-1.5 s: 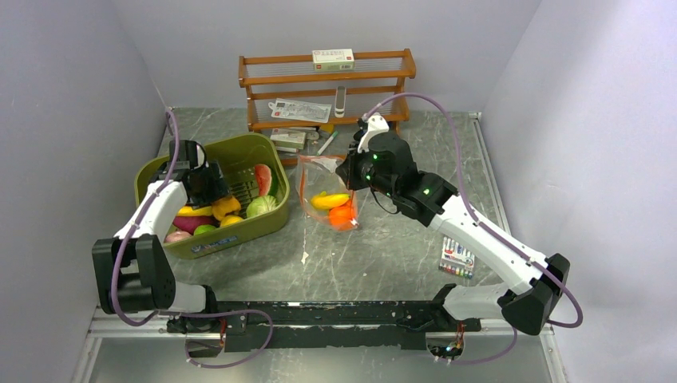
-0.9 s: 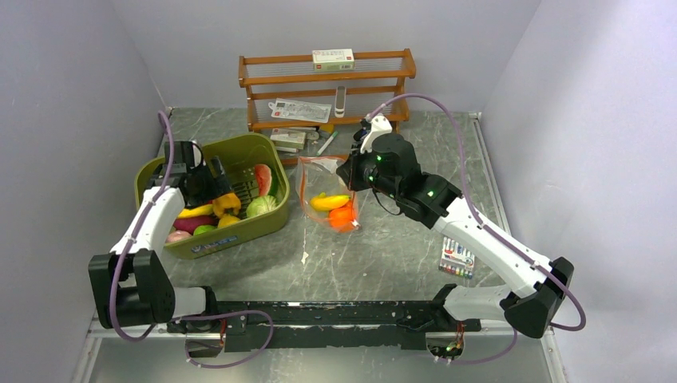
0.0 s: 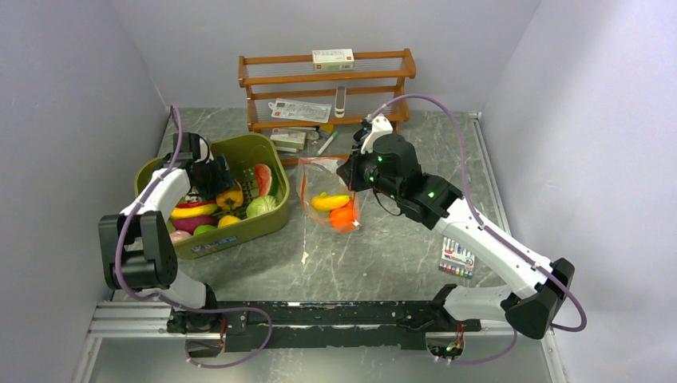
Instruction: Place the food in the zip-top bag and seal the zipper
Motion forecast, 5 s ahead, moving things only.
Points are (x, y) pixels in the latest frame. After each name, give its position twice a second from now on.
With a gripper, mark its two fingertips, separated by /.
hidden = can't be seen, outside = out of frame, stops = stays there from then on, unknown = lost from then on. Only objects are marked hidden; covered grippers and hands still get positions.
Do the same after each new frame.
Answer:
clear zip-top bag with orange zipper: (329, 195) (328, 197) (328, 199) (325, 200) (323, 201) (325, 197) (328, 198) (327, 199) (327, 201) (335, 206) (343, 210)
yellow bell pepper: (230, 196) (228, 181) (226, 167) (243, 164) (286, 174) (319, 186) (320, 187) (317, 193) (315, 199) (326, 200) (338, 201)
small elongated yellow fruit: (330, 201) (331, 204) (331, 207) (329, 208) (324, 210) (329, 205) (331, 202) (332, 205) (334, 208) (339, 215) (345, 220)
bright orange round fruit: (341, 218) (342, 220) (342, 223) (339, 224) (334, 225) (334, 224) (334, 222) (333, 223) (334, 225) (346, 230) (357, 235)
reddish-orange round fruit: (346, 213) (346, 215) (347, 216) (344, 218) (340, 219) (340, 217) (346, 217) (345, 219) (346, 220) (354, 223) (363, 226)
robot's left gripper: (220, 197)/(238, 189) (219, 192)/(237, 184) (212, 170)/(230, 162) (235, 164)/(249, 161) (281, 172)/(290, 175) (311, 185)/(323, 187) (309, 186)/(327, 187) (306, 189)/(325, 190) (302, 183)/(329, 186) (300, 181)/(324, 183) (272, 171)/(300, 170)
robot's right gripper: (338, 170)/(339, 170) (338, 170)/(338, 169) (337, 175)/(337, 175) (333, 178)/(334, 177) (330, 178)/(330, 178) (332, 176)/(333, 176) (332, 176)/(333, 176) (331, 178)/(332, 178) (333, 179)/(333, 179) (336, 180)/(337, 180) (352, 182)/(353, 182)

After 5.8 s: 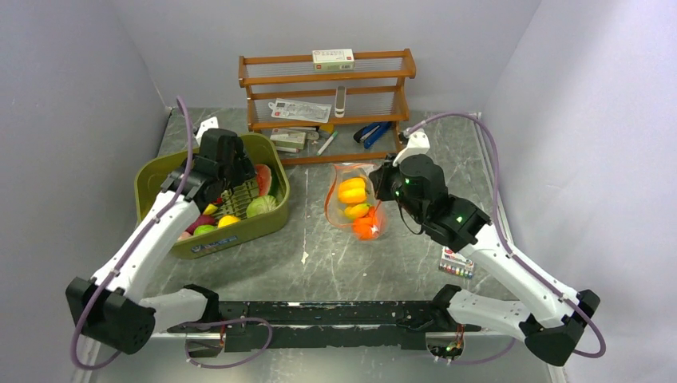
clear zip-top bag with orange zipper: (355, 201) (354, 196) (351, 188) (356, 190) (353, 189) (357, 192) (357, 201) (349, 217) stops
yellow bell pepper: (352, 191) (350, 189) (347, 183) (351, 185) (348, 183) (353, 186) (353, 195) (347, 213) (344, 214) (341, 208) (346, 207)
small elongated yellow fruit: (357, 212) (355, 208) (352, 201) (358, 201) (353, 200) (358, 203) (357, 213) (351, 229) stops
bright orange round fruit: (365, 227) (363, 224) (361, 217) (367, 217) (362, 216) (367, 219) (367, 229) (359, 244) stops
reddish-orange round fruit: (372, 220) (371, 216) (368, 210) (375, 210) (370, 210) (376, 212) (375, 221) (370, 237) stops
robot's left gripper: (230, 177)/(250, 168) (235, 173)/(256, 164) (245, 178)/(271, 169) (250, 186)/(274, 179) (245, 185)/(267, 178) (249, 186)/(268, 181) (248, 180)/(265, 174) (237, 151)/(255, 145) (229, 176)/(257, 165) (237, 183)/(259, 163) (242, 185)/(262, 166)
robot's right gripper: (371, 173)/(371, 173) (371, 166)/(372, 166) (369, 160)/(370, 160) (367, 158)/(368, 158) (367, 159)/(368, 159) (369, 159)/(370, 159) (370, 175)/(370, 175) (356, 191)/(356, 191) (352, 192)/(353, 192) (356, 189)/(357, 189) (362, 188)/(363, 188)

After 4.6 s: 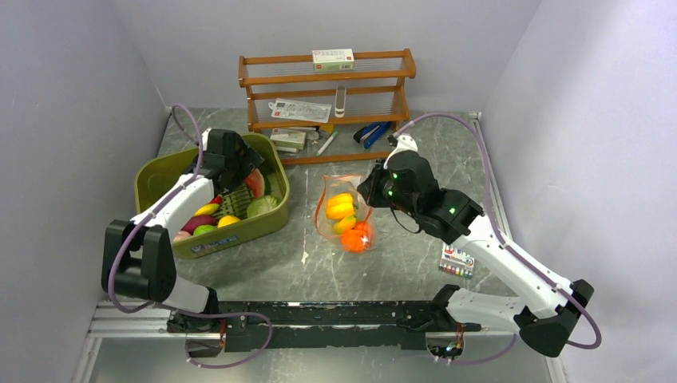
clear zip-top bag with orange zipper: (345, 213) (351, 214) (348, 213) (347, 213) (348, 213) (346, 212) (347, 206) (346, 210) (337, 211) (329, 213) (332, 210)
yellow bell pepper: (341, 206) (348, 207) (344, 207) (343, 206) (343, 206) (342, 206) (343, 201) (343, 205) (331, 206) stops
watermelon slice: (255, 183) (257, 183) (254, 185) (251, 189) (246, 190) (240, 182) (243, 166) (265, 151) (301, 154) (327, 164) (329, 177)
small elongated yellow fruit: (345, 224) (351, 225) (348, 224) (347, 224) (348, 224) (346, 223) (348, 218) (347, 222) (336, 224) (328, 224) (327, 220)
bright orange round fruit: (354, 240) (360, 241) (357, 240) (357, 239) (357, 239) (356, 239) (356, 233) (357, 236) (347, 238) (338, 240) (338, 237)
reddish-orange round fruit: (362, 232) (369, 233) (365, 232) (364, 231) (365, 231) (363, 231) (364, 225) (364, 229) (355, 230) (348, 231) (353, 228)
robot's left gripper: (240, 181)/(260, 160) (242, 188)/(263, 170) (241, 187)/(258, 173) (243, 186)/(255, 176) (238, 182)/(251, 173) (229, 172)/(243, 163) (230, 162)/(244, 155) (261, 144)/(271, 145) (300, 151)/(306, 161) (323, 163)/(327, 175) (324, 174)/(330, 190)
robot's right gripper: (358, 187)/(359, 187) (362, 188)/(363, 188) (360, 187)/(361, 187) (360, 186)/(361, 186) (359, 186)/(360, 186) (358, 187)/(359, 187) (359, 181)/(360, 181) (358, 181)/(359, 181) (345, 183)/(346, 183) (339, 182)/(339, 182) (337, 178)/(338, 178)

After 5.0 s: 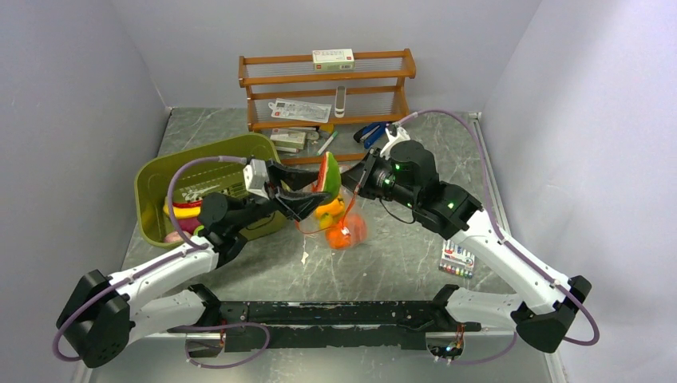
clear zip-top bag with orange zipper: (332, 210) (327, 207) (333, 210) (332, 215) (333, 221) (334, 227) (335, 229) (334, 229) (326, 220) (315, 210) (314, 210)
yellow bell pepper: (329, 206) (322, 205) (328, 204) (327, 208) (323, 216) (318, 224) (318, 226) (323, 225) (321, 217) (320, 207) (322, 206)
watermelon slice: (329, 178) (330, 181) (319, 227) (324, 231) (325, 240) (328, 248) (331, 250) (330, 250) (320, 237) (308, 221) (307, 220)
small elongated yellow fruit: (327, 220) (320, 219) (334, 217) (335, 220) (333, 226) (333, 233) (333, 235) (333, 236) (327, 228) (320, 218) (319, 218)
bright orange round fruit: (338, 237) (333, 234) (344, 238) (344, 242) (346, 247) (351, 250) (354, 252) (353, 254) (341, 247) (325, 237) (321, 237)
reddish-orange round fruit: (353, 227) (345, 225) (352, 227) (351, 231) (350, 234) (349, 236) (351, 236) (352, 239) (347, 234) (340, 227) (338, 228)
robot's left gripper: (323, 175)/(330, 192) (326, 177)/(332, 195) (316, 172)/(332, 203) (306, 157)/(327, 176) (298, 178)/(319, 200) (305, 184)/(321, 207) (311, 189)/(323, 212) (321, 202)/(322, 204) (321, 195)/(322, 197) (308, 174)/(309, 175) (308, 173)/(310, 174)
robot's right gripper: (337, 177)/(338, 178) (336, 177)/(336, 177) (337, 183)/(337, 183) (341, 187)/(342, 188) (341, 194)/(341, 193) (334, 201)/(335, 201) (326, 213)/(327, 213) (330, 212)/(331, 212) (349, 225)/(363, 214) (352, 232)/(361, 215) (319, 253)/(327, 231)

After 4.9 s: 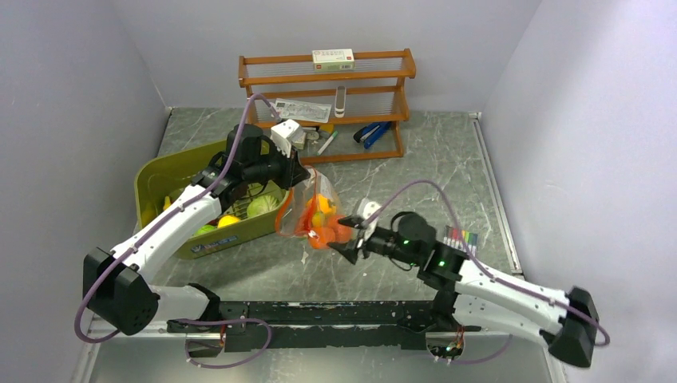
clear zip-top bag with orange zipper: (314, 211) (314, 210) (315, 210) (315, 211) (316, 217) (320, 230) (322, 235) (324, 239) (325, 244) stops
yellow bell pepper: (322, 206) (322, 205) (322, 206) (321, 207) (323, 226) (326, 254) stops
watermelon slice: (307, 220) (307, 219) (308, 219) (307, 220) (306, 231) (307, 249) stops
small elongated yellow fruit: (319, 218) (318, 217) (319, 218) (318, 218) (314, 223) (310, 232) (312, 238) stops
bright orange round fruit: (322, 237) (320, 236) (322, 237) (320, 237) (321, 240) (326, 246) (328, 252) stops
reddish-orange round fruit: (338, 229) (337, 226) (339, 226) (339, 226) (339, 237) (341, 253) stops
robot's left gripper: (308, 173)/(310, 174) (308, 174)/(310, 175) (309, 175)/(311, 176) (308, 178)/(309, 179) (306, 177)/(308, 178) (300, 157)/(311, 178) (321, 190)/(313, 228) (340, 213)/(328, 249) (341, 230)/(338, 238) stops
robot's right gripper: (327, 243)/(336, 222) (304, 252)/(313, 233) (314, 245)/(324, 228) (311, 241)/(320, 227) (325, 223)/(325, 223) (341, 228)/(341, 227) (346, 239)/(346, 238) (344, 241)/(345, 240) (347, 240)/(348, 239) (346, 249)/(350, 241) (342, 239)/(343, 237)

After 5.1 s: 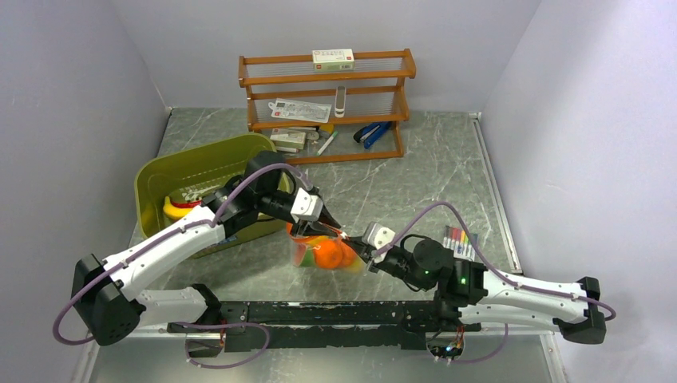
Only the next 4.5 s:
clear zip-top bag with orange zipper: (325, 245) (323, 245) (321, 245) (321, 245) (326, 247) (332, 249) (338, 250) (338, 249) (344, 242) (354, 240)
yellow bell pepper: (328, 256) (326, 258) (325, 258) (325, 258) (328, 259) (332, 259) (339, 261) (339, 260) (340, 254) (347, 252)
watermelon slice: (305, 254) (303, 256) (303, 257) (303, 257) (306, 256) (309, 255) (316, 253) (318, 250) (320, 241) (328, 238)
small elongated yellow fruit: (315, 241) (316, 240) (315, 240) (311, 242) (315, 242) (319, 241) (324, 241) (326, 240) (329, 230) (337, 229)
bright orange round fruit: (329, 255) (327, 256) (326, 257) (325, 257) (328, 256) (331, 255) (337, 254) (340, 251) (342, 242) (351, 239)
reddish-orange round fruit: (343, 255) (341, 256) (341, 257) (341, 257) (345, 257) (349, 257) (357, 258) (356, 259) (361, 250) (369, 249)
robot's left gripper: (340, 229)/(338, 235) (341, 227)/(333, 247) (341, 230)/(335, 246) (340, 234)/(336, 243) (340, 237)/(338, 240) (340, 233)/(338, 236) (341, 227)/(340, 230) (342, 224)/(341, 227) (339, 213)/(338, 216) (333, 209)/(332, 212)
robot's right gripper: (342, 238)/(342, 237) (339, 241)/(339, 240) (336, 241)/(336, 240) (336, 241)/(336, 240) (334, 240)/(335, 239) (343, 235)/(344, 234) (353, 234)/(354, 233) (341, 237)/(343, 233) (356, 221)/(357, 220) (376, 219)/(376, 219)

